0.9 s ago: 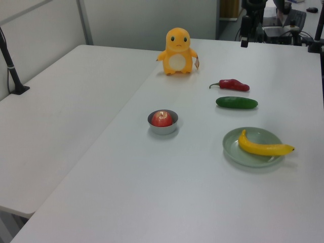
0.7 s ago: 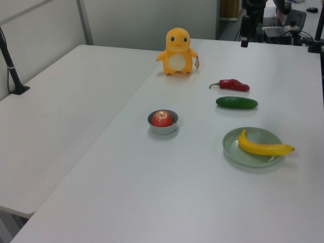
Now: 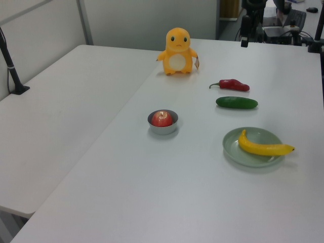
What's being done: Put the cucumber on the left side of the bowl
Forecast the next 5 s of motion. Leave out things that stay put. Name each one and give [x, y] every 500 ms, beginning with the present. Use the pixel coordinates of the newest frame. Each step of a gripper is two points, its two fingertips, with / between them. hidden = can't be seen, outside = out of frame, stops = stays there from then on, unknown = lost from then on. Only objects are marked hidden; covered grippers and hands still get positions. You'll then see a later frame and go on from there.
green cucumber: [237, 103] [237, 103] [237, 103] [237, 103] [237, 103] [237, 103] [237, 102] [236, 101] [220, 95] [195, 89] [174, 98]
gripper: [252, 38]/[244, 47] [252, 38]/[246, 46] [257, 54]/[255, 64] [253, 71]/[252, 81] [243, 85]/[242, 96] [240, 94]/[238, 104] [240, 100]/[239, 106] [240, 101]/[239, 106] [224, 95]/[222, 100] [198, 87]/[196, 91] [178, 97]/[175, 102]

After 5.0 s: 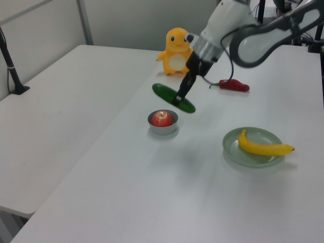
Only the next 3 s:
green cucumber: [174, 98] [163, 117] [162, 123] [164, 135] [167, 139] stops
gripper: [177, 98]/[175, 103] [167, 117]/[164, 122] [165, 126]/[163, 131] [166, 123]/[161, 129] [164, 111]/[158, 120] [178, 75]/[171, 83] [221, 48]/[214, 55]

